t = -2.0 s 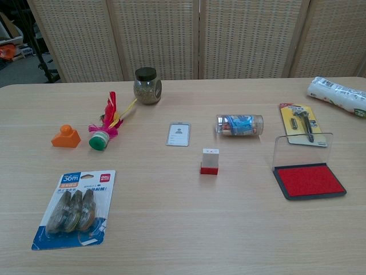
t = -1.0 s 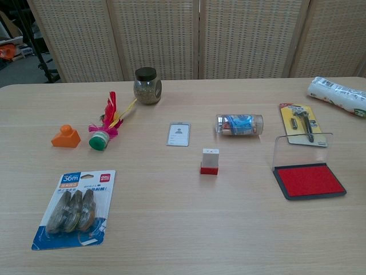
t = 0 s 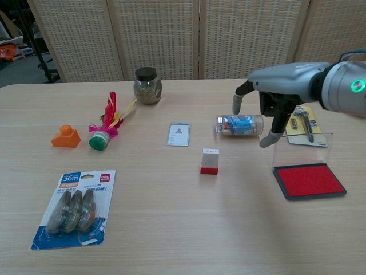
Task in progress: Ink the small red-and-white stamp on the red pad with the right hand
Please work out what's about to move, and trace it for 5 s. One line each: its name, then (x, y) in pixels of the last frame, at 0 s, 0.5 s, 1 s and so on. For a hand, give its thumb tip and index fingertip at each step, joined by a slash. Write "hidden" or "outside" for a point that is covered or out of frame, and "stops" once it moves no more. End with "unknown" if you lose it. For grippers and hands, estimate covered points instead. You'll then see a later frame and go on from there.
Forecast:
small red-and-white stamp: (210, 162) (210, 162) (210, 162) (210, 162) (210, 161) (209, 160) (211, 149) (236, 146) (278, 163) (311, 163) (305, 163)
five-fingered robot hand: (261, 145)/(236, 113) (232, 155)/(219, 131) (220, 158)/(212, 137) (214, 160)/(209, 143) (214, 159)/(210, 145) (213, 160)/(210, 149) (216, 146)/(212, 137) (243, 141)/(237, 133) (286, 158)/(278, 150) (319, 158)/(311, 151) (313, 158)/(307, 152)

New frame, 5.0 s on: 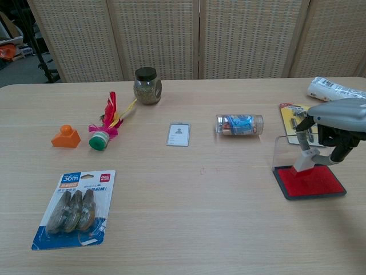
small red-and-white stamp: (305, 163) (305, 170) (304, 172) (304, 173) (304, 174) (310, 168) (339, 142) (350, 158) (351, 167) (350, 170) (355, 173)
five-fingered robot hand: (313, 158)/(307, 152) (313, 165)/(307, 159) (312, 168)/(307, 161) (312, 169)/(307, 162) (312, 172)/(306, 164) (318, 165)/(313, 157) (349, 138)/(342, 129) (361, 154)/(354, 146) (362, 164)/(356, 156) (360, 166)/(355, 159) (364, 168)/(356, 160)

